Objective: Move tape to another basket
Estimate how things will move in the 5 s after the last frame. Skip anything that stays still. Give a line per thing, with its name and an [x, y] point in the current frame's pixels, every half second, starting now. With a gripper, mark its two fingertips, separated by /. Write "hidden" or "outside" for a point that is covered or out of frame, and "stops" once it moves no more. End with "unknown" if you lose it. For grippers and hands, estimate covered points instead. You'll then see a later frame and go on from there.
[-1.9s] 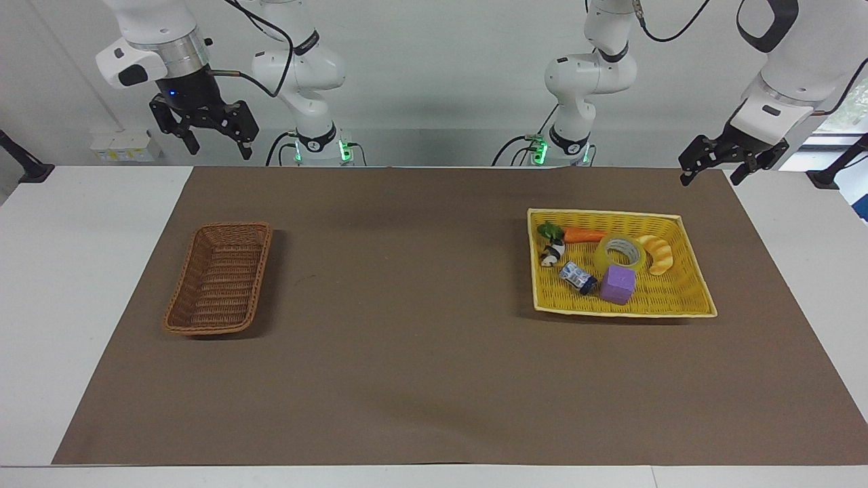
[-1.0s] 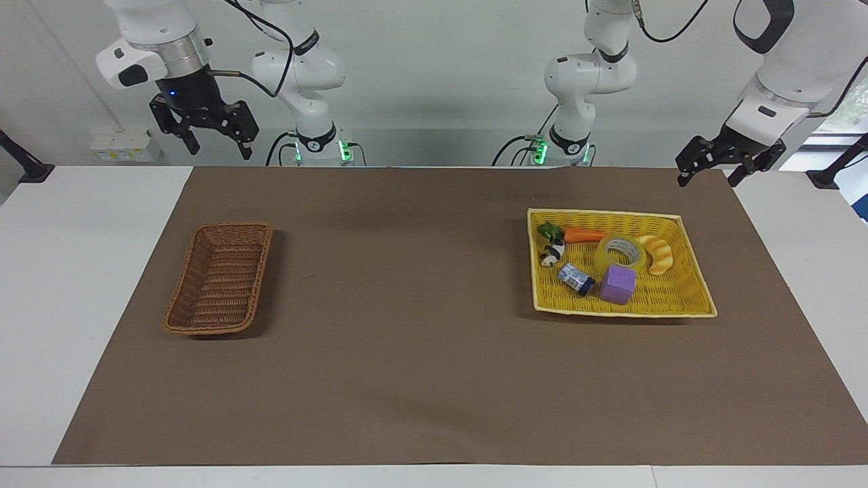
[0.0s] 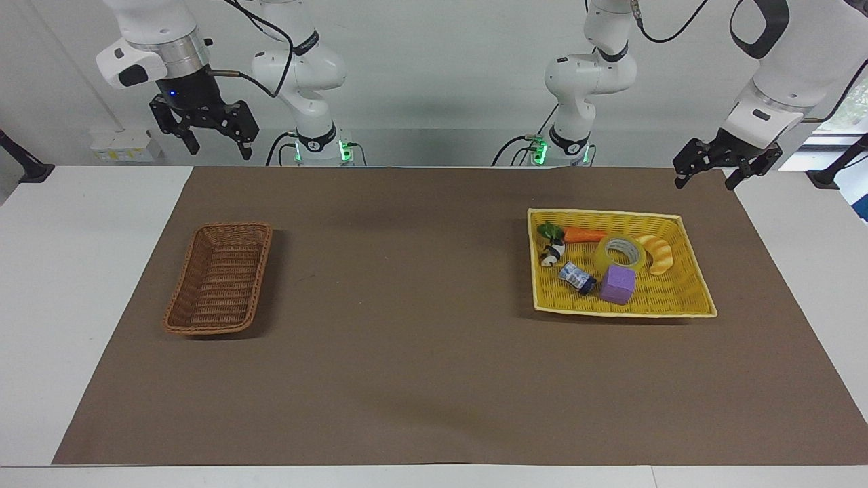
yellow tape roll: [620, 255] [620, 255] [620, 255] [620, 255] [619, 255] [635, 250] [670, 234] [666, 238] [581, 236] [499, 221] [458, 205]
robot's left gripper: [681, 185]/[728, 186] [667, 200]/[712, 201] [644, 231]/[685, 233] [628, 255]/[664, 257] [627, 266]/[638, 267] [645, 259]/[654, 260] [679, 241]/[689, 242] [684, 246]/[692, 246] [597, 245]/[606, 244] [510, 232]/[519, 232] [467, 215]/[476, 216]
robot's right gripper: [198, 151]/[247, 156] [198, 151]/[247, 156] [198, 151]/[247, 156] [199, 151]/[248, 156] [200, 152]/[249, 157] [198, 154]/[247, 158] [199, 154]/[247, 158] [222, 157]/[272, 157] [315, 178]/[360, 168] [394, 196]/[434, 183] [410, 202]/[447, 189]

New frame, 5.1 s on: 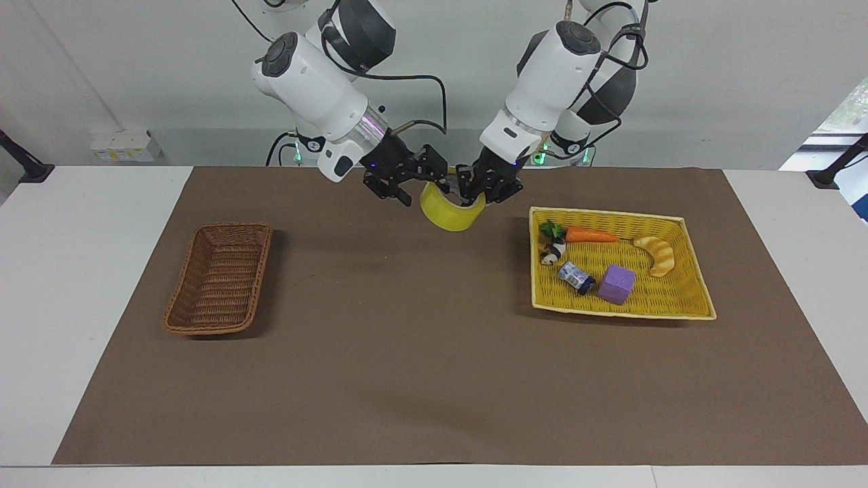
yellow tape roll: [452, 202] [432, 198] [413, 196] [344, 193] [250, 197] [225, 245] [222, 262] [226, 271] [224, 277] [212, 290] [212, 291]
robot's left gripper: [464, 212]/[473, 213] [450, 198]/[464, 201] [464, 154]/[502, 164] [547, 180]/[586, 188] [644, 191]/[688, 194] [670, 188]/[718, 190] [682, 188]/[731, 190] stops
robot's right gripper: [411, 202]/[447, 190] [416, 197]/[433, 190] [412, 203]/[412, 203] [342, 202]/[343, 202] [236, 197]/[236, 197] [219, 255]/[219, 255] [218, 269]/[219, 269] [219, 276]/[229, 271] [204, 281]/[227, 269] [190, 278]/[230, 265] [216, 265]/[262, 258]

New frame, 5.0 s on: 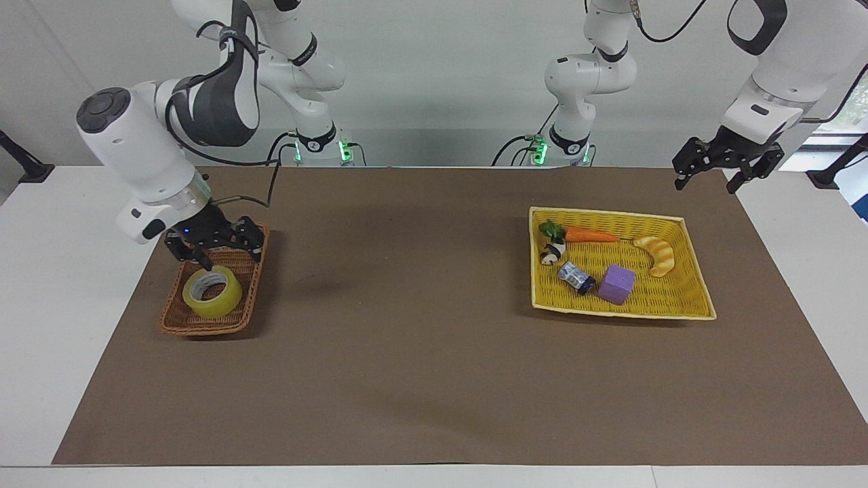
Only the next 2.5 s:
robot's right gripper: [211, 267]/[256, 259] [264, 238]/[309, 238] [218, 165]/[266, 169] [191, 131]/[238, 136] [193, 135]/[241, 139] [191, 141]/[239, 144]

